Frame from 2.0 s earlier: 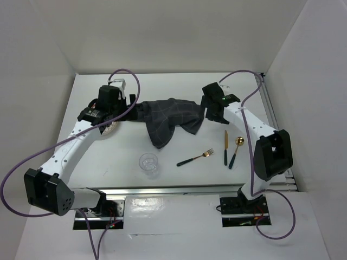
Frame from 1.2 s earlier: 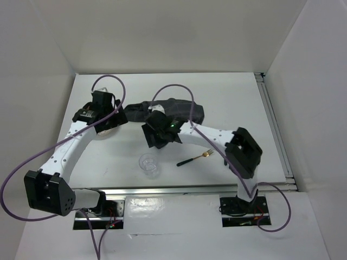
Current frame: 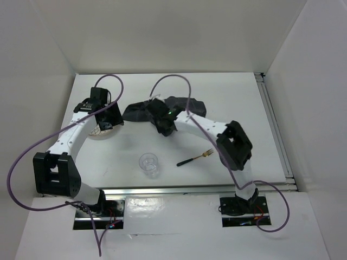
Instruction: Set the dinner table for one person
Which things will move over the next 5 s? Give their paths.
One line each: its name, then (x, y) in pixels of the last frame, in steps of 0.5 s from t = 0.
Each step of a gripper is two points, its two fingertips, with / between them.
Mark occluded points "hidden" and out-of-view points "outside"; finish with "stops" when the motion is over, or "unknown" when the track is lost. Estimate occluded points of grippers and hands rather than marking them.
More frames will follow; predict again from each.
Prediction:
dark checked cloth placemat: (165, 112) (168, 113) (172, 112) (173, 112) (176, 111) (176, 109) (168, 101) (167, 117) (168, 131) (168, 130) (168, 126)
robot's left gripper: (112, 127)/(123, 123) (124, 125)/(136, 122) (123, 128)/(133, 122) (127, 133)/(138, 127) (136, 129)/(142, 126) (135, 118)/(135, 118) (112, 78)/(112, 78) (116, 80)/(116, 80) (123, 97)/(134, 93) (129, 125)/(129, 125) (135, 121)/(135, 121)
robot's right gripper: (163, 128)/(164, 128) (190, 120)/(190, 120) (198, 116)/(198, 116) (200, 115)/(200, 115) (201, 115)/(201, 115) (204, 110)/(205, 110) (217, 89)/(217, 89) (211, 90)/(211, 90) (204, 98)/(217, 99) (201, 123)/(201, 123) (201, 124)/(201, 124)

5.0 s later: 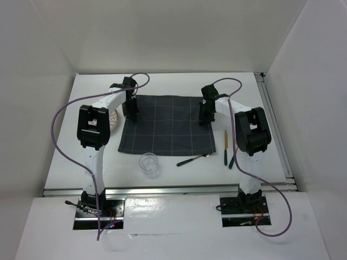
patterned plate with brown rim: (99, 120) (99, 120) (99, 120) (99, 120) (100, 119) (110, 110) (136, 94) (168, 113) (168, 117) stops
robot's left gripper: (135, 121)/(135, 121) (135, 115)/(135, 115) (105, 97)/(121, 91) (84, 140)/(94, 127) (94, 137)/(97, 131) (94, 125)/(94, 125) (124, 98)/(124, 98) (151, 115)/(151, 115) (151, 120)/(154, 118) (140, 120)/(154, 116) (122, 142)/(137, 138)
robot's right gripper: (201, 124)/(201, 124) (201, 119)/(202, 119) (189, 101)/(204, 102) (191, 109)/(208, 109) (193, 112)/(210, 112) (194, 111)/(212, 111) (198, 115)/(216, 115) (209, 113)/(227, 115) (211, 115)/(229, 117) (210, 116)/(228, 118) (174, 134)/(190, 131)

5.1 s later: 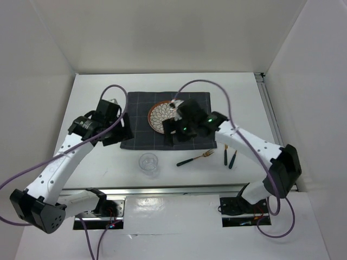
clear drinking glass: (149, 164) (149, 164) (167, 138) (200, 93) (202, 98) stops
gold fork with green handle: (195, 158) (195, 158) (195, 158) (195, 158) (195, 158) (195, 158) (195, 158) (195, 150) (194, 135) (165, 119) (139, 120)
gold knife with green handle: (226, 148) (226, 148) (226, 148) (226, 148) (226, 148) (226, 148) (226, 148) (226, 148) (226, 148) (225, 141) (223, 128)
robot's left gripper: (117, 141)/(133, 137) (104, 139)/(119, 132) (106, 136)/(121, 130) (111, 135)/(126, 129) (122, 141)/(138, 139) (162, 157)/(176, 163) (179, 156)/(188, 164) (184, 162)/(184, 162) (190, 148)/(190, 148) (149, 115)/(149, 115) (139, 129)/(139, 129)
robot's right gripper: (165, 143)/(180, 137) (152, 160)/(161, 155) (168, 135)/(168, 135) (209, 90)/(209, 90) (207, 98)/(211, 99) (208, 92)/(223, 97) (232, 122)/(247, 132) (232, 133)/(245, 144) (222, 148)/(230, 153) (222, 152)/(228, 154) (221, 132)/(223, 133)

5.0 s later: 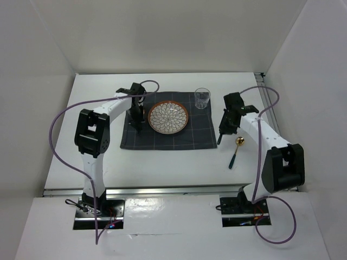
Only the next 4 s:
gold knife with green handle: (223, 128) (203, 122) (199, 125) stops
gold spoon with green handle: (236, 152) (236, 152) (236, 152) (236, 152) (236, 152) (236, 151) (231, 140) (211, 123) (208, 124)
robot's left gripper: (139, 129)/(139, 129) (131, 129)/(141, 128) (124, 120)/(141, 119) (125, 117)/(143, 116) (128, 114)/(146, 114) (128, 115)/(146, 114) (126, 114)/(144, 114) (124, 115)/(142, 114) (122, 114)/(141, 113)
robot's right gripper: (221, 132)/(223, 133) (199, 133)/(201, 133) (198, 130)/(199, 131) (200, 125)/(212, 127) (225, 149)/(236, 157) (226, 158)/(235, 166) (226, 146)/(228, 148) (207, 131)/(210, 132) (202, 132)/(209, 132)

